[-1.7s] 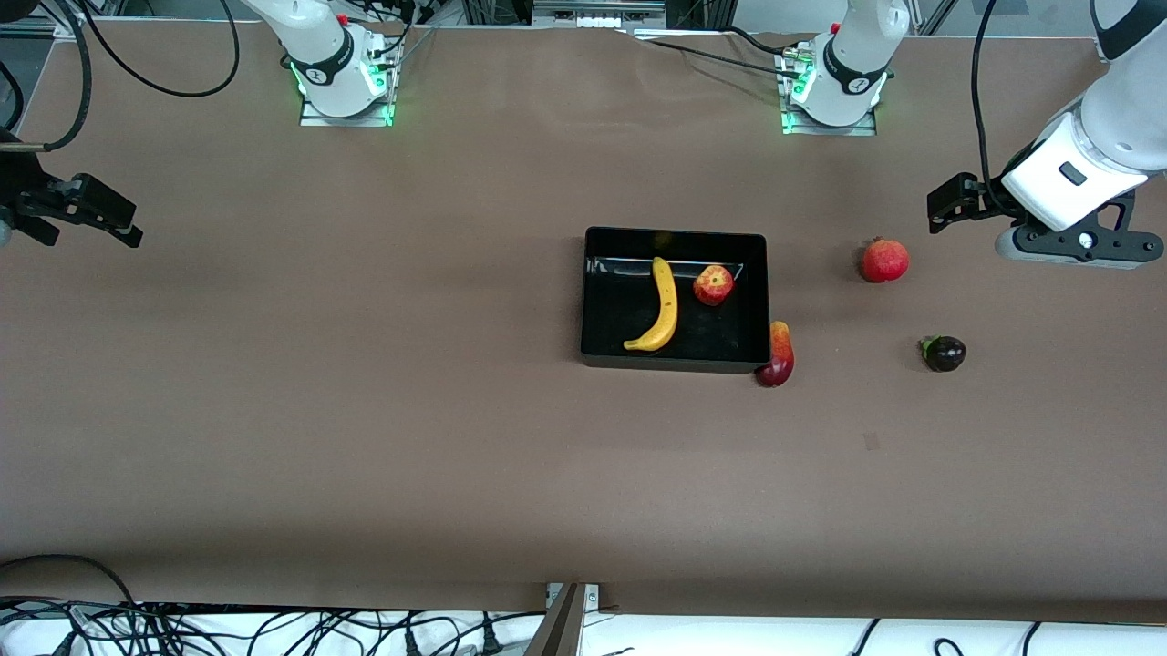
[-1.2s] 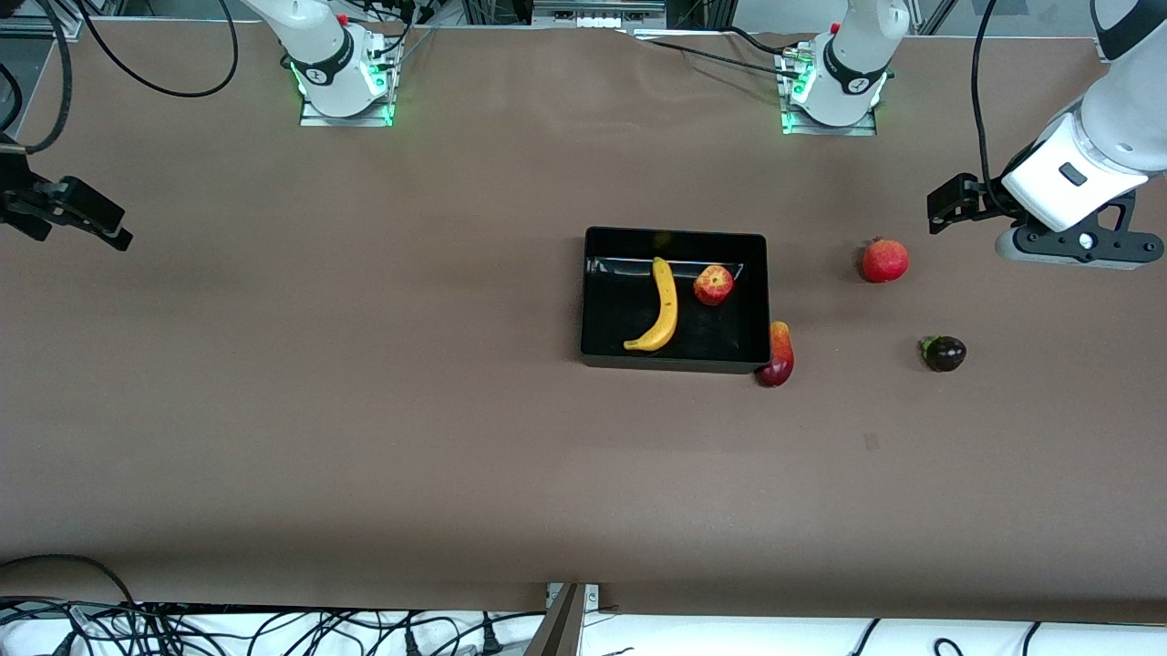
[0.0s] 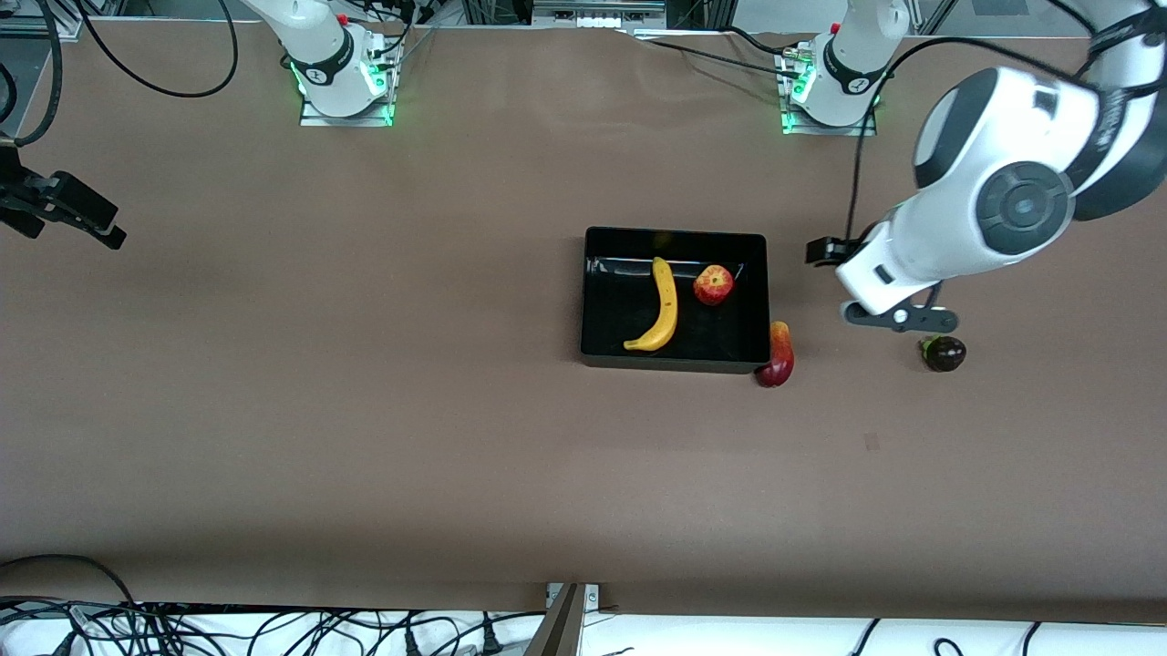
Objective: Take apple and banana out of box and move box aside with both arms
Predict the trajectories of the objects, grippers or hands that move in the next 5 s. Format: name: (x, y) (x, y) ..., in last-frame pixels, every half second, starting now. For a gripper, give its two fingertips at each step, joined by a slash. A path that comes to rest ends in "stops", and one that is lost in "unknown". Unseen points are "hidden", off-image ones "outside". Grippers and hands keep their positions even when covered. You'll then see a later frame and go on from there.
red-yellow apple: (713, 284) (713, 284) hidden hidden hidden hidden (771, 286) hidden hidden (837, 323) (837, 323)
robot's left gripper: (820, 259)/(884, 265) (773, 283)/(832, 289) (683, 265)/(735, 268) (691, 276)/(740, 280) (694, 284)/(731, 288) (701, 288)/(740, 291) (780, 283)/(825, 290) (848, 318)/(889, 329) (819, 312)/(867, 327) (800, 300)/(852, 314) (660, 268)/(713, 272)
robot's right gripper: (42, 232)/(117, 242) (44, 232)/(119, 243) (43, 233)/(118, 243) (38, 230)/(113, 241) (41, 224)/(109, 245) (43, 224)/(111, 244) (44, 224)/(112, 244) (45, 224)/(113, 244) (68, 221)/(140, 233) (113, 233)/(186, 234) (122, 232)/(196, 231)

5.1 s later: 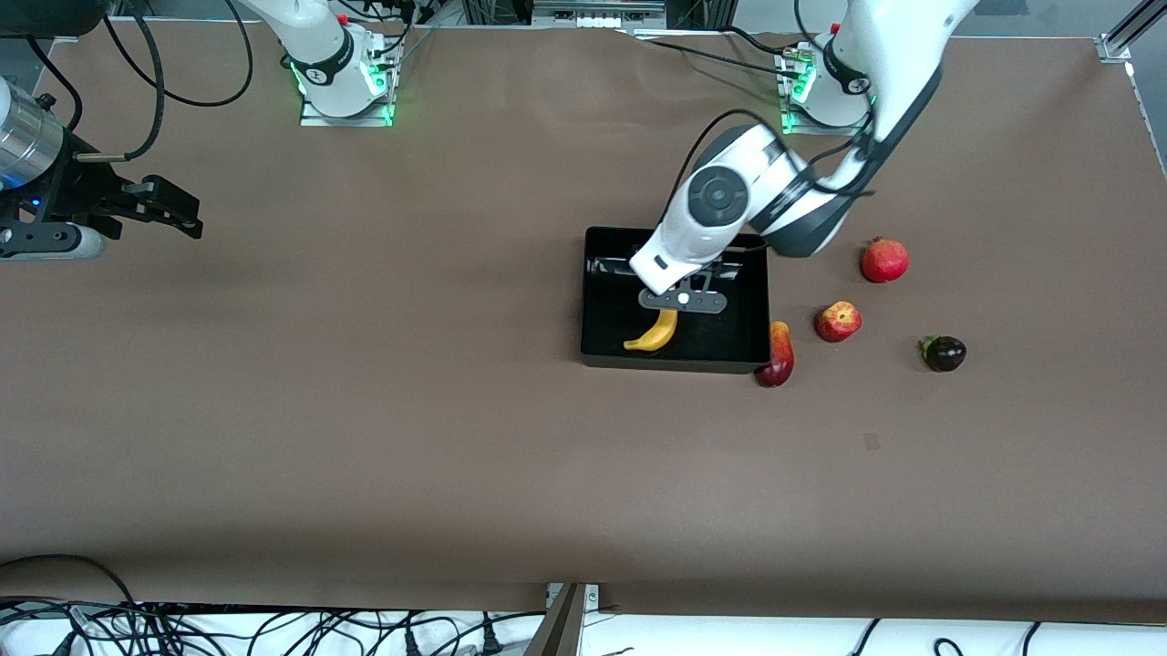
yellow banana: (658, 308) (658, 308) (651, 308) (668, 314) (774, 361) (872, 405) (871, 409) stops
robot's left gripper: (643, 270)/(694, 273) (635, 291)/(674, 291) (650, 295)/(667, 294) (669, 295)/(688, 294) (775, 314)/(797, 314) (875, 391)/(895, 393) (874, 402)/(904, 411) (912, 399)/(972, 413) (964, 324)/(1037, 336) (989, 279)/(1065, 281) (974, 258)/(1047, 261)
robot's right gripper: (121, 232)/(195, 231) (121, 232)/(195, 232) (121, 232)/(195, 232) (121, 232)/(195, 232) (122, 232)/(196, 231) (151, 237)/(225, 232) (176, 243)/(248, 235) (218, 229)/(287, 218) (376, 264)/(436, 257) (492, 285)/(546, 288) (555, 288)/(603, 293)

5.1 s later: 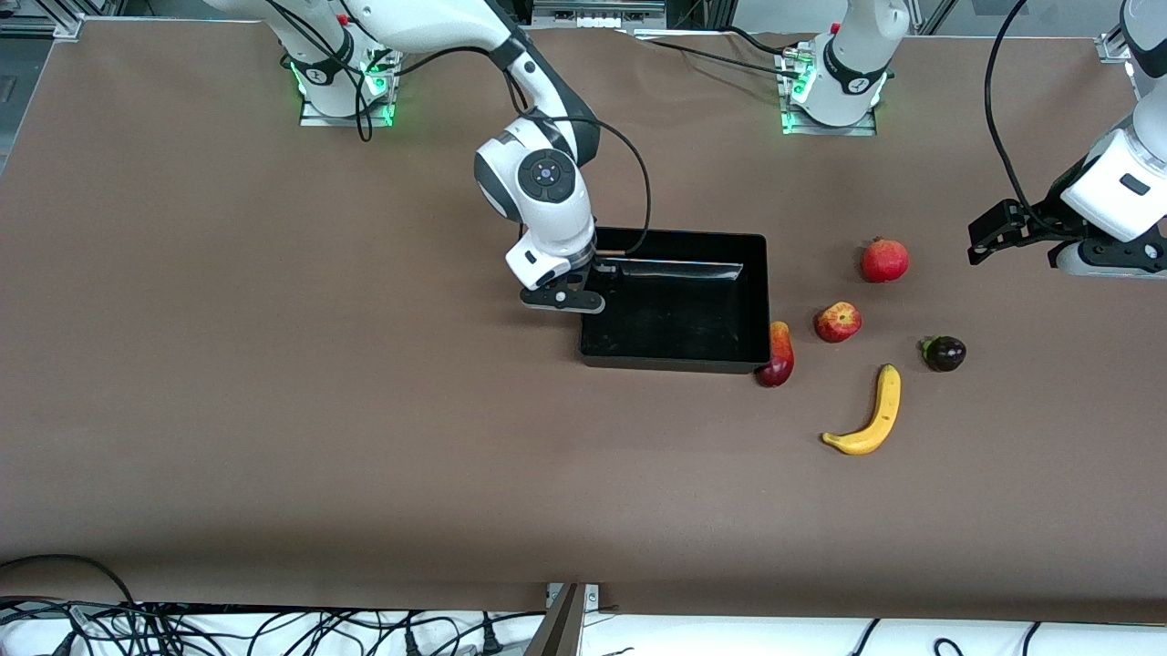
black rectangular box: (675, 299) (659, 307) (644, 314) (614, 321) (519, 320) (412, 314) (330, 306) (305, 307) (307, 314) (317, 317) (330, 319)
robot's right gripper: (556, 290)/(604, 294) (572, 298)/(590, 300) (574, 306)/(577, 306) (519, 319)/(522, 319) (415, 333)/(418, 333) (307, 332)/(310, 332) (234, 323)/(237, 322) (215, 314)/(217, 313) (224, 318)/(226, 318) (227, 337)/(257, 333) (206, 345)/(256, 338)

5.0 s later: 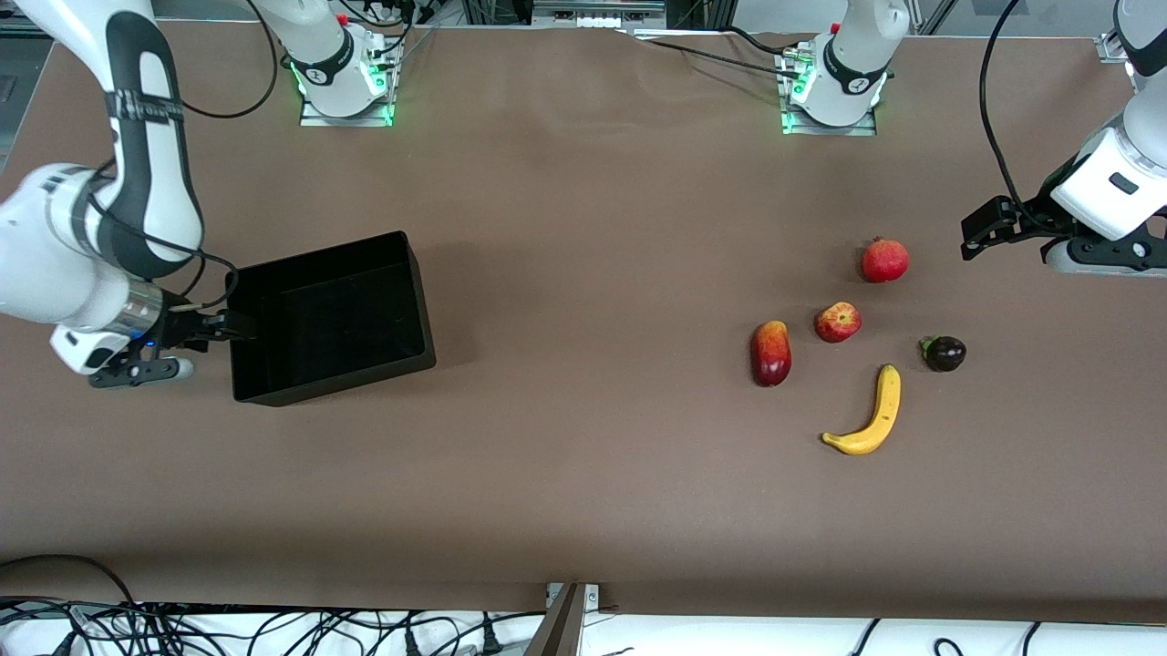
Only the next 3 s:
robot's right gripper: (206, 345)/(257, 338) (182, 334)/(243, 322) (151, 281)/(219, 267) (124, 233)/(196, 220) (128, 213)/(200, 202) stops

